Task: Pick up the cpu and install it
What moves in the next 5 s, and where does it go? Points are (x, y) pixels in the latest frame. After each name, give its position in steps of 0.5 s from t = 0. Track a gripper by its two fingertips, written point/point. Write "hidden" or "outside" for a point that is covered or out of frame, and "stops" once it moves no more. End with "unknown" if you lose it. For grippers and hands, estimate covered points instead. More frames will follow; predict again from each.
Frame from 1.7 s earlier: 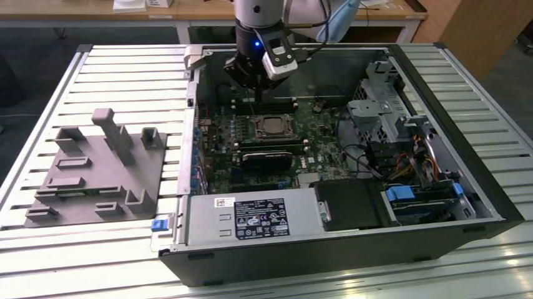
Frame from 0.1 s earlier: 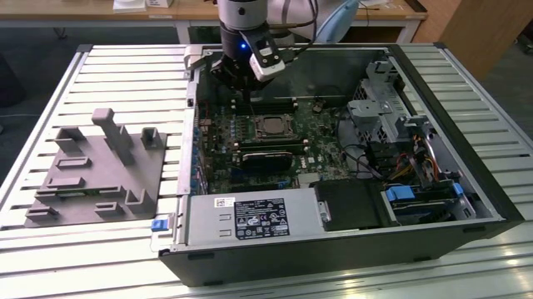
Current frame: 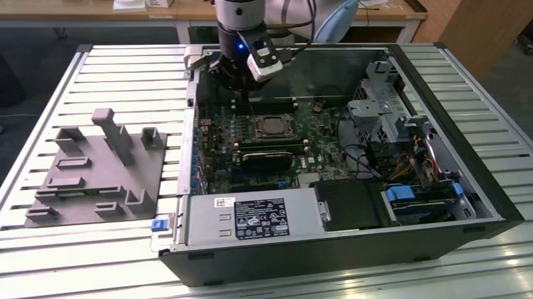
metal CPU socket locking lever: (252, 108) (252, 108) (252, 108) (252, 108) (255, 107) (257, 106) (261, 107) (266, 109) stops
gripper: (248, 117)/(247, 117) (244, 116)/(244, 116) (244, 114)/(243, 114) (244, 112)/(243, 112) (248, 112)/(248, 112) (254, 112)/(254, 112) (257, 111)/(257, 111) (257, 110)/(257, 110) (257, 111)/(257, 111) (262, 112)/(261, 112) (266, 113)/(266, 113)

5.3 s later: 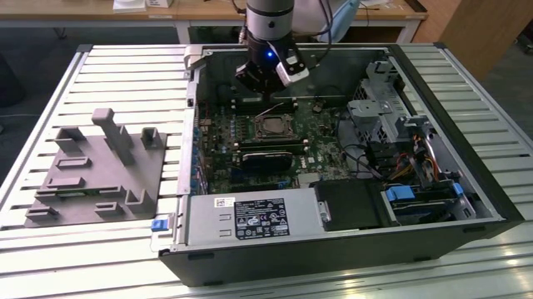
gripper: (267, 114)/(267, 114) (268, 115)/(268, 115) (272, 115)/(272, 115) (273, 115)/(273, 115) (274, 115)/(273, 115) (274, 115)/(274, 115) (276, 116)/(276, 116) (277, 118)/(277, 118) (279, 119)/(279, 119) stops

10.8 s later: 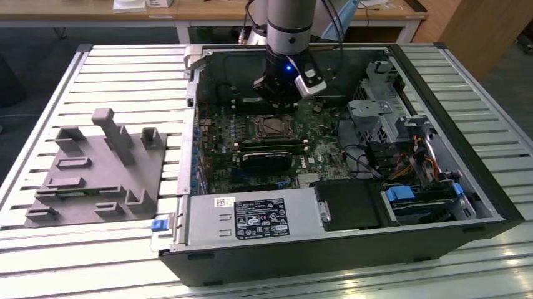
gripper: (282, 124)/(282, 124) (282, 123)/(282, 123) (283, 116)/(282, 116) (283, 114)/(283, 114) (284, 118)/(284, 118) (285, 123)/(285, 123) (286, 127)/(286, 127) (287, 132)/(287, 132) (288, 136)/(288, 136) (285, 137)/(285, 137) (284, 140)/(284, 141)

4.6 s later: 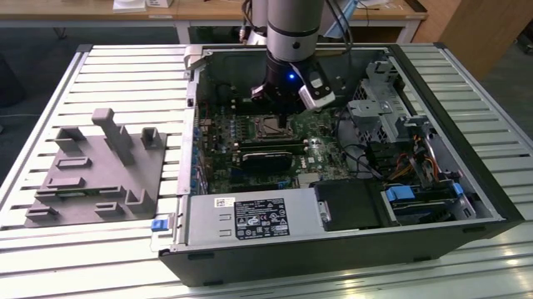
gripper: (285, 137)/(284, 137) (284, 141)/(284, 141) (280, 144)/(280, 144) (275, 146)/(274, 146) (271, 149)/(271, 149) (270, 151)/(270, 151) (270, 152)/(270, 152) (269, 154)/(269, 154) (266, 154)/(266, 154) stops

